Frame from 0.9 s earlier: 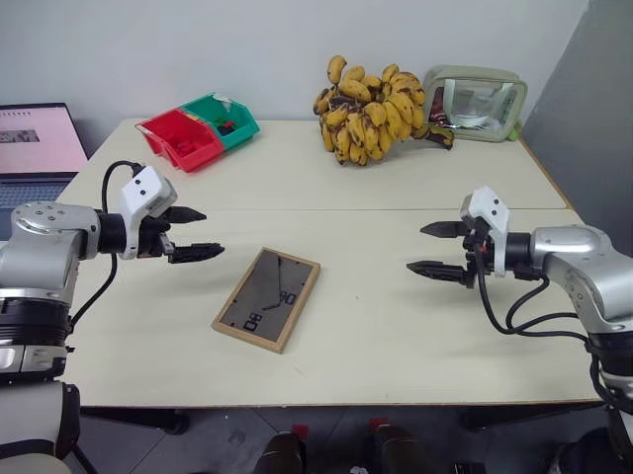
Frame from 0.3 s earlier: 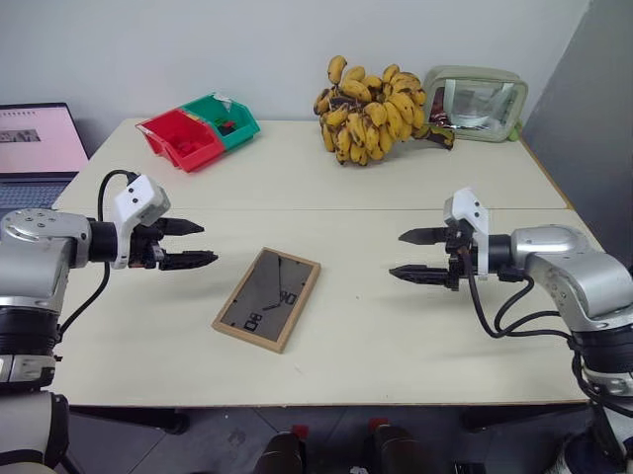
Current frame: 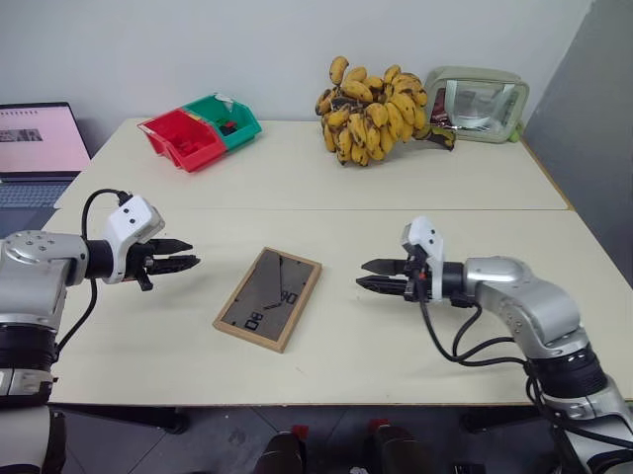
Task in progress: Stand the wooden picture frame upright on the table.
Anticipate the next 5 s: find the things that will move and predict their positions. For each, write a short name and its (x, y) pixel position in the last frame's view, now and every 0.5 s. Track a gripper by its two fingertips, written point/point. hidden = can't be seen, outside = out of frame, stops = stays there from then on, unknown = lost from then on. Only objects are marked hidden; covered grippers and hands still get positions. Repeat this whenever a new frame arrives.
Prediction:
wooden picture frame: (268, 298) (268, 298) (293, 301) (302, 302) (309, 301) (316, 296) (310, 298) (309, 298) (305, 294) (308, 293) (328, 222)
left gripper: (200, 260)/(193, 246) (226, 280)/(224, 281) (257, 299)/(255, 300) (267, 305)/(265, 306) (273, 308)/(271, 309) (280, 298)/(278, 300) (249, 308)/(243, 310) (265, 323)/(256, 333) (299, 316)/(287, 329) (311, 314)/(303, 321) (332, 248)/(326, 254)
right gripper: (355, 280)/(361, 267) (328, 280)/(330, 280) (336, 274)/(338, 274) (360, 276)/(362, 276) (340, 283)/(342, 282) (356, 273)/(358, 272) (358, 286)/(360, 285) (353, 289)/(355, 288) (340, 296)/(342, 295) (340, 296)/(342, 295) (390, 251)/(398, 243)

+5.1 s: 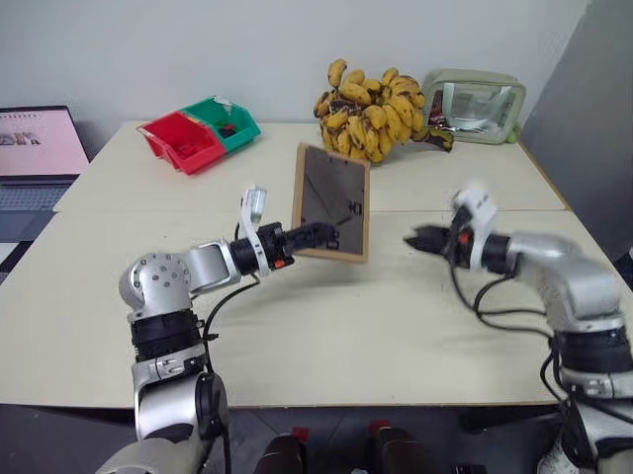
wooden picture frame: (332, 204) (321, 184) (318, 179) (326, 189) (333, 204) (339, 216) (345, 228) (349, 216) (350, 193) (337, 195) (323, 228)
left gripper: (337, 232)/(331, 238) (326, 217)/(321, 223) (321, 214)/(316, 221) (328, 226)/(322, 232) (333, 236)/(327, 242) (337, 245)/(330, 250) (340, 254)/(334, 258) (319, 237)/(311, 244) (280, 206)/(269, 215) (281, 243)/(246, 228) (279, 263)/(244, 243)
right gripper: (403, 240)/(411, 230) (330, 194)/(349, 173) (304, 181)/(327, 155) (328, 199)/(343, 173) (357, 210)/(367, 193) (358, 204)/(363, 202) (360, 197)/(359, 211) (363, 195)/(359, 208) (364, 186)/(357, 200) (328, 214)/(337, 208) (315, 245)/(324, 240)

